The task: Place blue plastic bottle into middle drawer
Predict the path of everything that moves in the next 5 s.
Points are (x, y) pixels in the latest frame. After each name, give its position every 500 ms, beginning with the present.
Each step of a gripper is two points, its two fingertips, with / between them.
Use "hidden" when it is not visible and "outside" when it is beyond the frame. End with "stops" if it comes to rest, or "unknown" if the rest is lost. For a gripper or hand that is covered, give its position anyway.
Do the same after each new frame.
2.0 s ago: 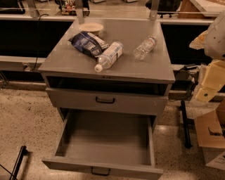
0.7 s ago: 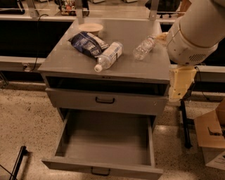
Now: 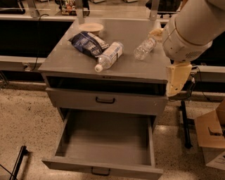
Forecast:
robot gripper with yellow fingers: (149, 34)/(169, 96) (128, 46)/(159, 96) (123, 49)/(158, 96) (115, 53)/(154, 92) (101, 53)/(146, 81) (98, 55)/(143, 77) (94, 57)/(140, 72) (91, 57)/(135, 67) (91, 57)/(130, 65) (91, 58)/(124, 64) (92, 57)/(121, 62)

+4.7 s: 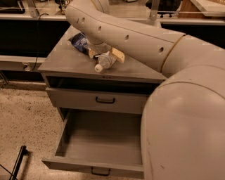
blue-labeled plastic bottle with white cap: (110, 56) (109, 55) (108, 54) (109, 54) (114, 59) (116, 61) (117, 67) (122, 80) (131, 95) (134, 104) (130, 107)
robot gripper with yellow fingers: (91, 58)/(123, 63) (93, 56)/(120, 61) (95, 55)/(118, 59) (97, 55)/(118, 61) (101, 58)/(124, 67) (103, 59)/(126, 70) (104, 64)/(126, 77) (110, 76)/(130, 91) (119, 92)/(137, 108) (122, 100)/(139, 118) (118, 104)/(135, 121)

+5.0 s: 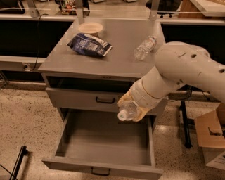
blue-labeled plastic bottle with white cap: (130, 107) (119, 122) (115, 126) (114, 127) (110, 131) (107, 134) (107, 135) (108, 135) stops
robot gripper with yellow fingers: (118, 104)/(135, 121) (107, 118)/(123, 134) (103, 123)/(119, 137) (103, 124)/(118, 138) (101, 130)/(115, 143) (99, 133)/(113, 145) (98, 134)/(112, 146) (99, 134)/(112, 145) (100, 134)/(113, 144) (101, 135)/(113, 144) (102, 136)/(113, 145)

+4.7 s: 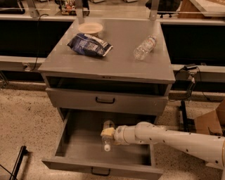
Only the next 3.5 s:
blue-labeled plastic bottle with white cap: (108, 135) (109, 136) (110, 137) (110, 138) (110, 139) (105, 145) (104, 147) (103, 148)
robot gripper with yellow fingers: (101, 135)/(113, 144) (102, 136)/(114, 145) (103, 138)/(114, 146) (103, 139)/(115, 147) (102, 140)/(114, 146) (97, 136)/(112, 145) (96, 134)/(112, 144) (96, 133)/(112, 143)

